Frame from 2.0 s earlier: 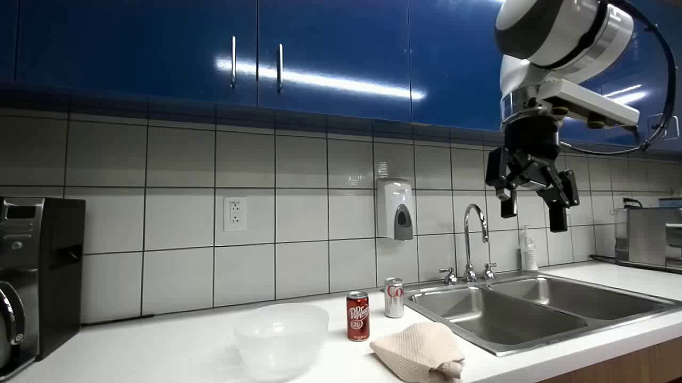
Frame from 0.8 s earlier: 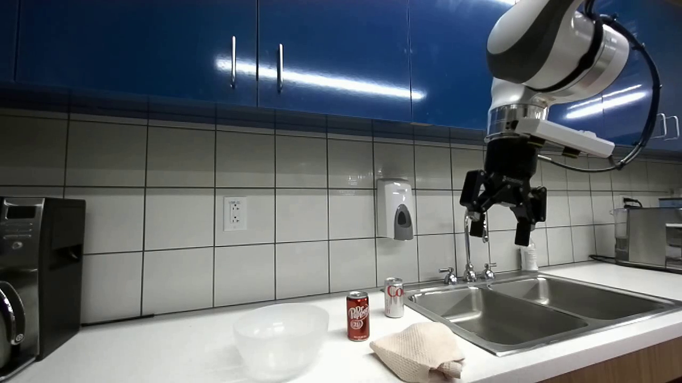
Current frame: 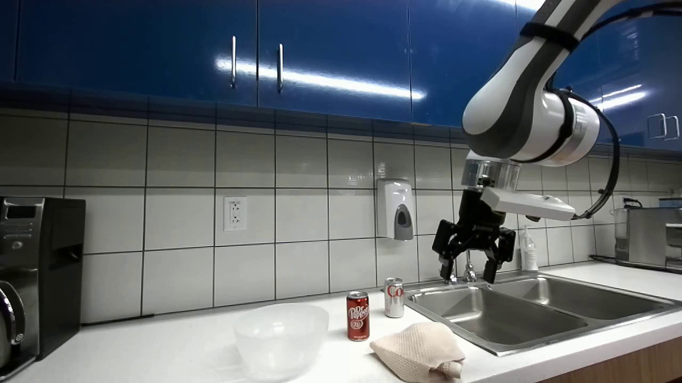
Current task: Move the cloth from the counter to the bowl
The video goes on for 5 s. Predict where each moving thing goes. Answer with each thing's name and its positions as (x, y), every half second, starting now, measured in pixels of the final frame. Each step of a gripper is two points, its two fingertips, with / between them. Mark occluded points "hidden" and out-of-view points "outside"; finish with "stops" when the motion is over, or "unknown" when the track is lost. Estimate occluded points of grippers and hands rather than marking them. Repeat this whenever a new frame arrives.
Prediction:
beige cloth: (420, 352) (420, 352) (420, 352) (420, 352) (419, 353) (419, 354) (420, 354) (421, 353) (416, 336) (403, 298) (389, 264)
gripper: (486, 280)/(447, 279) (467, 305)/(430, 306) (449, 316)/(414, 318) (441, 326)/(406, 329) (438, 334)/(402, 337) (441, 342)/(405, 344) (432, 347)/(413, 349) (423, 349)/(421, 349) (417, 332)/(415, 332) (404, 285)/(401, 285) (392, 252)/(390, 251)

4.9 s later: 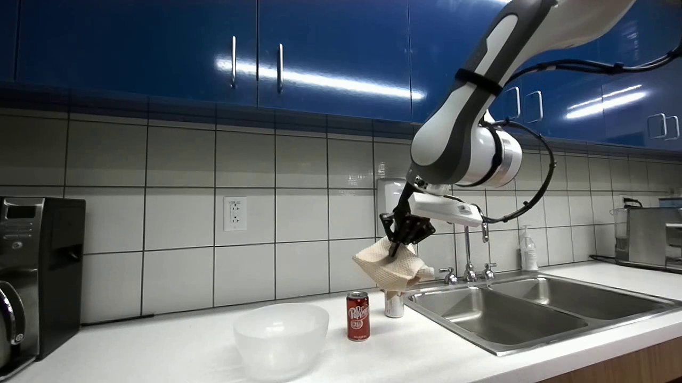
beige cloth: (392, 266) (368, 253) (341, 255) (310, 264) (289, 280) (282, 298) (285, 315) (290, 330) (293, 334) stops
gripper: (394, 255)/(392, 254) (371, 241)/(369, 240) (343, 241)/(341, 240) (316, 249)/(314, 249) (288, 267)/(285, 267) (286, 285)/(284, 286) (289, 304)/(287, 305) (304, 326)/(302, 327) (312, 327)/(295, 330) (315, 314)/(284, 318) (311, 306)/(280, 309)

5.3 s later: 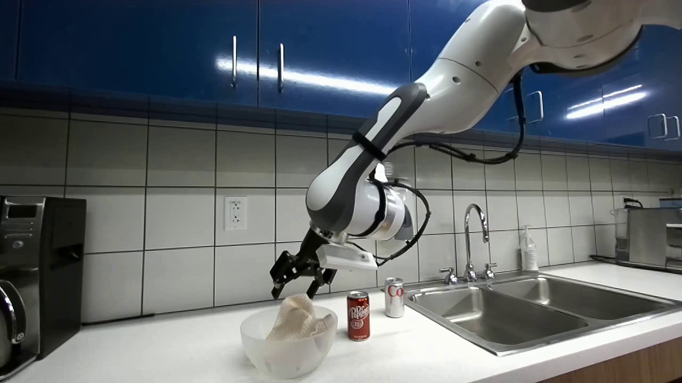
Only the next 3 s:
gripper: (307, 295)/(276, 297) (319, 277)/(288, 273) (339, 266)/(309, 258) (364, 260)/(336, 250) (401, 249)/(374, 237) (415, 247)/(388, 233) (415, 247)/(388, 234)

